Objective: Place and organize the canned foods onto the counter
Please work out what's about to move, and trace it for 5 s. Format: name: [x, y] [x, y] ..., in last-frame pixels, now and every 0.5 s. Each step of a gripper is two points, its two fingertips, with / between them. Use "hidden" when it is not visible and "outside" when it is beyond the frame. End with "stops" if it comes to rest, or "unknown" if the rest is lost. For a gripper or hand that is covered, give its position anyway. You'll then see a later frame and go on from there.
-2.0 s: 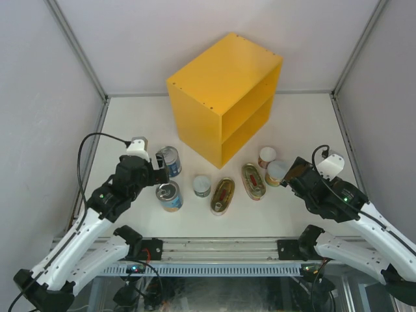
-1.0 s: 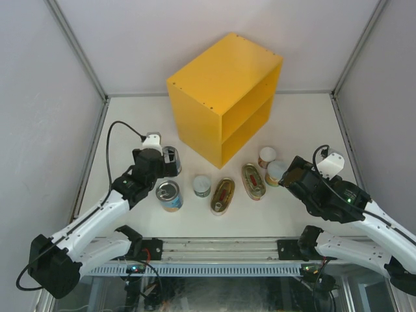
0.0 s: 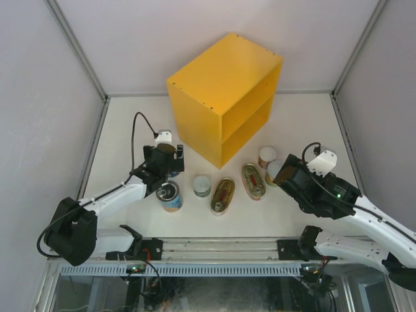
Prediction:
dark blue can: [170, 162] [170, 162] [169, 163] [168, 163] [168, 164] [164, 165] [158, 164] [151, 152] [150, 134] [149, 114] [154, 97]
robot's left gripper: [157, 160]/[178, 160] [157, 156]/[178, 154] [157, 155]/[178, 154] [157, 155]/[178, 154] [155, 159]/[176, 158] [151, 163]/[172, 162] [145, 160]/[167, 159] [136, 146]/[159, 144] [127, 125]/[152, 122] [129, 103]/[155, 100] [135, 76]/[163, 75]
robot's right gripper: [281, 172]/[306, 184] [277, 171]/[303, 182] [277, 171]/[302, 181] [276, 171]/[302, 181] [276, 170]/[301, 180] [276, 172]/[301, 182] [275, 173]/[300, 183] [277, 172]/[301, 182] [275, 170]/[299, 180] [274, 168]/[298, 177] [269, 162]/[294, 170]

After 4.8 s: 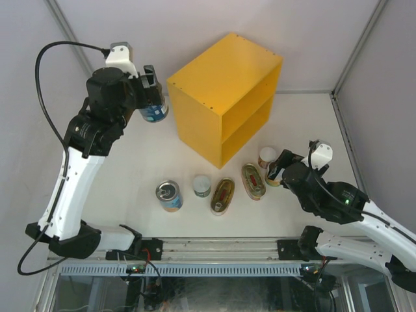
dark blue can: [149, 101] [165, 88] [181, 75] [194, 66] [201, 64] [205, 63] stops
robot's left gripper: [131, 87]/[159, 85] [146, 66]/[174, 65] [166, 54]/[192, 54] [181, 49]/[205, 50] [188, 47]/[212, 48] [193, 47]/[217, 49] [194, 42]/[220, 43] [180, 37]/[208, 38] [173, 64]/[194, 66] [182, 76]/[201, 80] [183, 74]/[202, 79]
robot's right gripper: [271, 165]/[296, 172] [260, 154]/[285, 161] [250, 142]/[273, 149] [244, 137]/[267, 144] [245, 136]/[268, 143] [246, 135]/[269, 143] [246, 136]/[269, 144] [240, 132]/[262, 139] [227, 114]/[245, 123] [215, 107]/[230, 116] [209, 106]/[216, 112]

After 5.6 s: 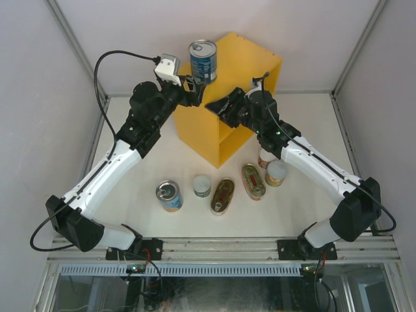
dark blue can: [203, 62] [199, 65] [196, 73] [196, 78] [202, 73] [210, 67] [215, 61] [216, 56] [220, 56] stops
yellow shelf unit: [223, 100] [221, 102] [218, 108] [217, 113] [218, 114] [218, 114] [218, 115] [218, 115] [218, 118] stops
robot's left gripper: [186, 77]/[205, 83] [181, 82]/[201, 86] [179, 80]/[199, 85] [183, 83]/[200, 89] [189, 80]/[204, 86] [198, 77]/[213, 82] [203, 73]/[219, 76] [203, 67]/[221, 69] [208, 66]/[227, 70] [213, 69]/[233, 75] [199, 72]/[220, 77]
robot's right gripper: [206, 107]/[211, 112] [199, 112]/[205, 116] [197, 122]/[202, 126] [199, 130]/[205, 134] [199, 131]/[205, 135] [200, 133]/[206, 136] [200, 133]/[206, 137] [201, 134]/[206, 137] [208, 141]/[218, 145] [218, 150]/[230, 153] [242, 147]/[250, 149]

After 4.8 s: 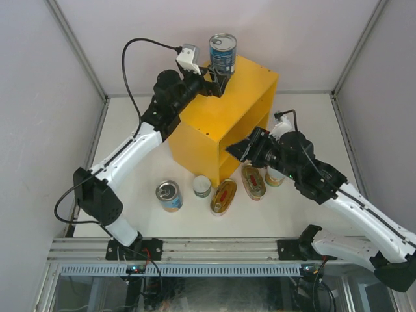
robot's left gripper: [209, 70]/[230, 75] [180, 79]/[202, 84] [176, 98]/[194, 102] [173, 98]/[191, 102] [175, 99]/[192, 102] [175, 98]/[192, 100] [176, 97]/[193, 99] [158, 100]/[183, 102] [127, 136]/[152, 135] [138, 170]/[162, 170] [148, 188]/[171, 189]
robot's right gripper: [228, 147]/[239, 151] [252, 130]/[255, 130] [223, 97]/[223, 97] [207, 76]/[207, 76] [210, 67]/[211, 67] [214, 66]/[215, 66] [217, 65]/[217, 65] [204, 82]/[211, 83] [207, 108]/[218, 107] [234, 147]/[245, 146] [242, 163]/[254, 163]

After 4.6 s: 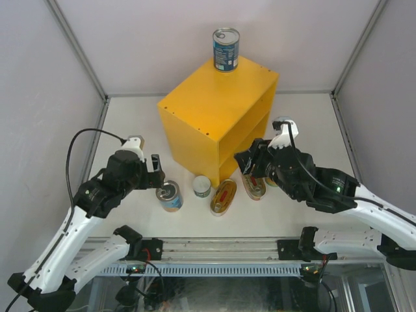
light blue soup can: [170, 196] [170, 196] [170, 196] [170, 196] [170, 196] [168, 196] [166, 196] [164, 191] [158, 174] [152, 147] [156, 118]
robot's left gripper: [139, 175]/[163, 175] [150, 190]/[173, 190] [153, 193]/[176, 194] [157, 193]/[179, 195] [157, 194]/[180, 195] [156, 193]/[178, 192] [155, 192]/[176, 191] [153, 193]/[174, 192] [142, 169]/[166, 168] [133, 144]/[159, 144] [136, 110]/[165, 111]
robot's right gripper: [236, 154]/[247, 154] [245, 165]/[257, 165] [248, 165]/[260, 165] [248, 165]/[260, 165] [248, 165]/[259, 166] [248, 165]/[259, 165] [246, 166]/[257, 166] [246, 166]/[257, 166] [245, 163]/[256, 162] [242, 154]/[253, 154] [241, 137]/[252, 136]

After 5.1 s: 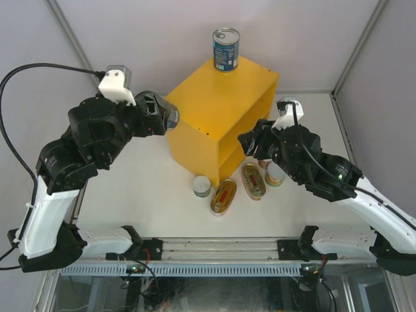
light blue soup can: [158, 114] [186, 107] [205, 103] [211, 102] [216, 99] [216, 100] [215, 101] [215, 101] [215, 99] [217, 94] [227, 82]
robot's left gripper: [139, 108]/[167, 109] [173, 93]/[201, 97] [193, 92]/[219, 100] [195, 91]/[221, 100] [203, 87]/[229, 95] [206, 78]/[233, 85] [195, 67]/[224, 73] [159, 81]/[187, 83] [150, 103]/[174, 104] [147, 109]/[172, 110] [151, 110]/[175, 111]
robot's right gripper: [241, 135]/[252, 135] [239, 117]/[250, 117] [234, 114]/[245, 114] [233, 114]/[245, 114] [235, 113]/[247, 112] [236, 113]/[248, 112] [228, 118]/[242, 116] [208, 124]/[218, 121] [187, 116]/[196, 113] [193, 110]/[201, 107] [209, 102]/[218, 99]

